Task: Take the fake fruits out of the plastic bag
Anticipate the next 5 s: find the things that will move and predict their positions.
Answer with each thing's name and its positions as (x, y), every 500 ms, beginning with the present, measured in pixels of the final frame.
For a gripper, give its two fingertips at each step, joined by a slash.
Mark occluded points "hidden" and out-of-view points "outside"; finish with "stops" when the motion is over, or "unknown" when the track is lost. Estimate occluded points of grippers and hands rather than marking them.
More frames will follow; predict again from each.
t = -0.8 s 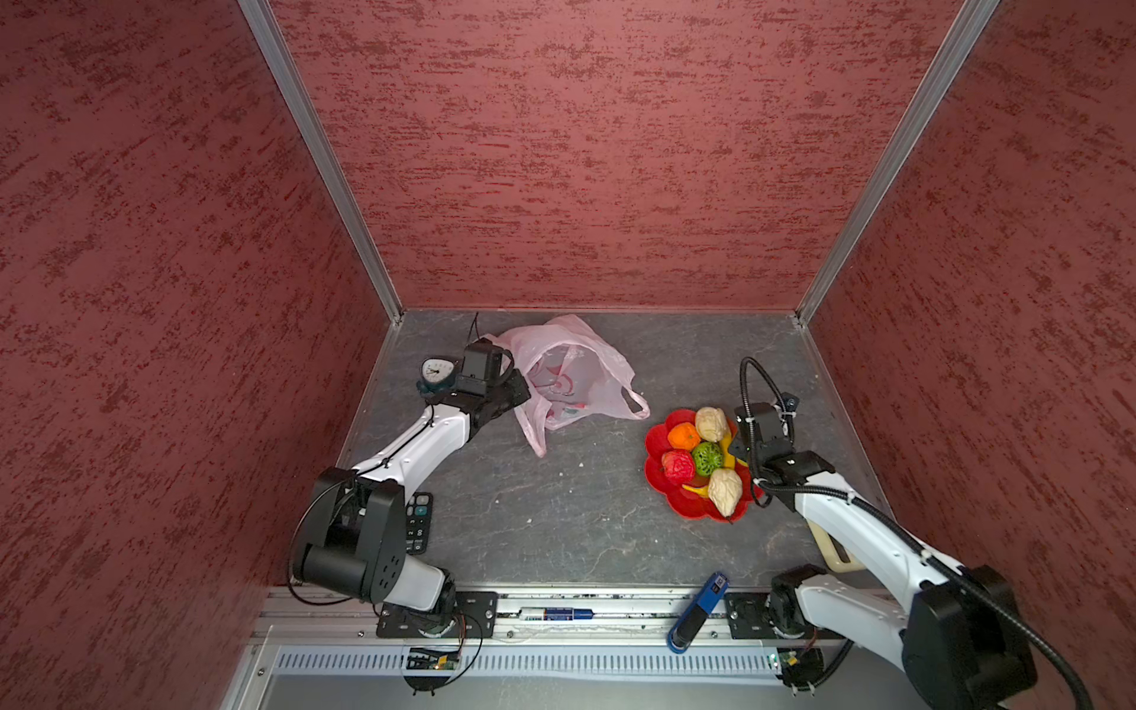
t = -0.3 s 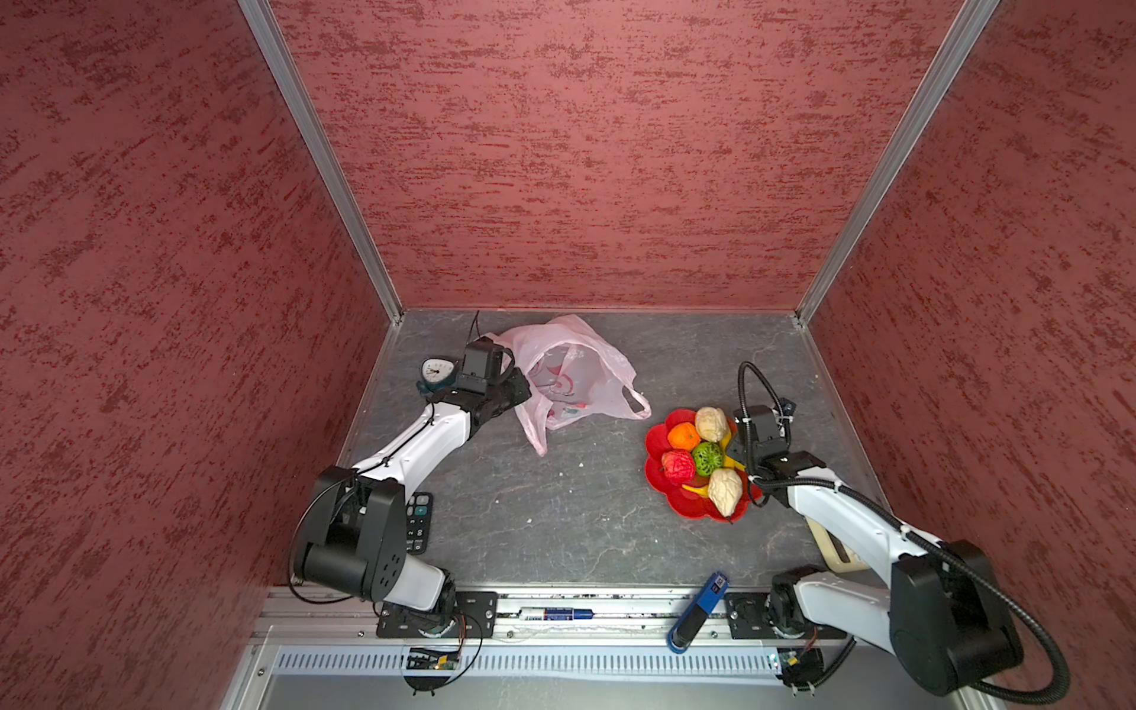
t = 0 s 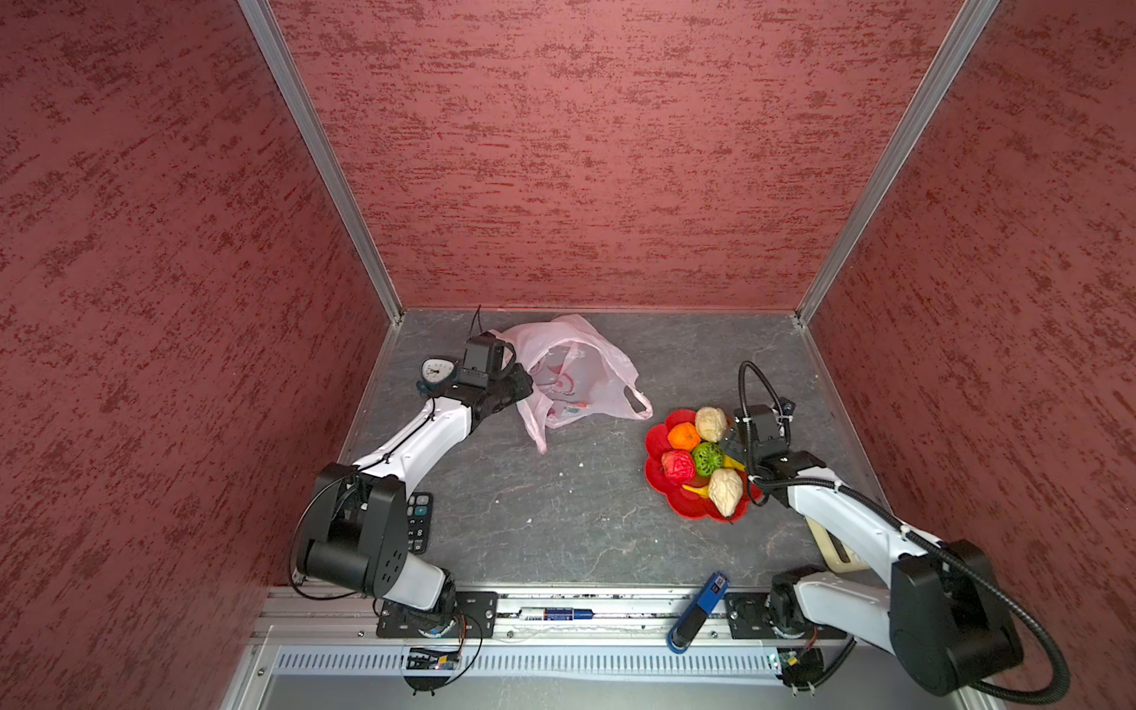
pink plastic bag: (570, 375) (572, 375) (562, 380) (552, 389) (554, 390) (566, 382) (573, 390) (580, 398) (588, 405) (599, 412) (604, 417)
round yellow fruit: (747, 454) (747, 454) (747, 454) (744, 457) (736, 460) (724, 463) stops
robot's left gripper: (521, 384)/(531, 379) (515, 380)/(537, 371) (497, 372)/(533, 357) (488, 383)/(524, 366) (493, 396)/(527, 378) (524, 400)/(555, 382) (533, 388)/(563, 372) (509, 429)/(547, 414) (502, 431)/(547, 432) (497, 431)/(540, 443) (527, 425)/(569, 432)
robot's right gripper: (733, 432)/(768, 450) (742, 395)/(784, 416) (778, 412)/(792, 420) (767, 432)/(777, 437) (749, 430)/(757, 433) (726, 429)/(733, 432) (721, 413)/(735, 420) (726, 393)/(742, 400) stops

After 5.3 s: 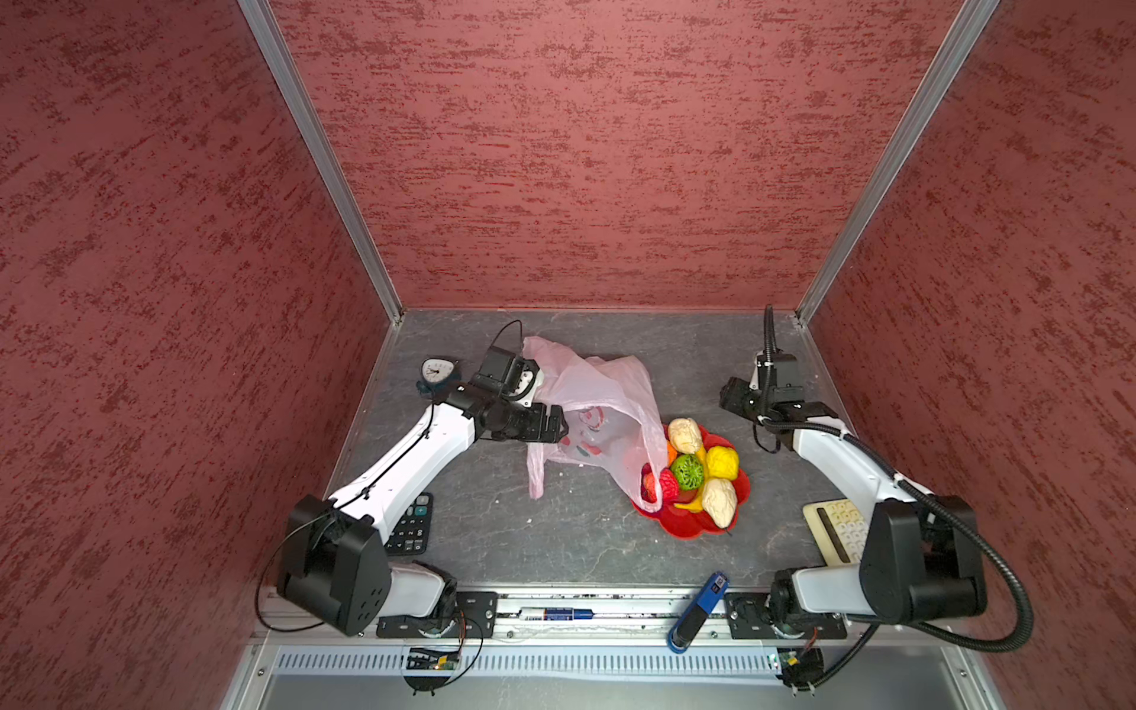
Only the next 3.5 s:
pink plastic bag: (598, 415) (589, 412) (568, 408) (566, 408) (566, 408) (567, 408) (571, 408) (577, 408)
robot's left gripper: (528, 430)/(567, 431) (516, 412)/(550, 406) (496, 388)/(526, 378) (434, 396)/(467, 373) (412, 400)/(449, 380) (422, 402)/(459, 389) (437, 400)/(477, 393) (439, 399)/(480, 393)
robot's right gripper: (721, 390)/(746, 399) (719, 389)/(746, 398) (716, 382)/(749, 392) (730, 385)/(769, 399) (735, 372)/(777, 381) (738, 393)/(781, 399) stops

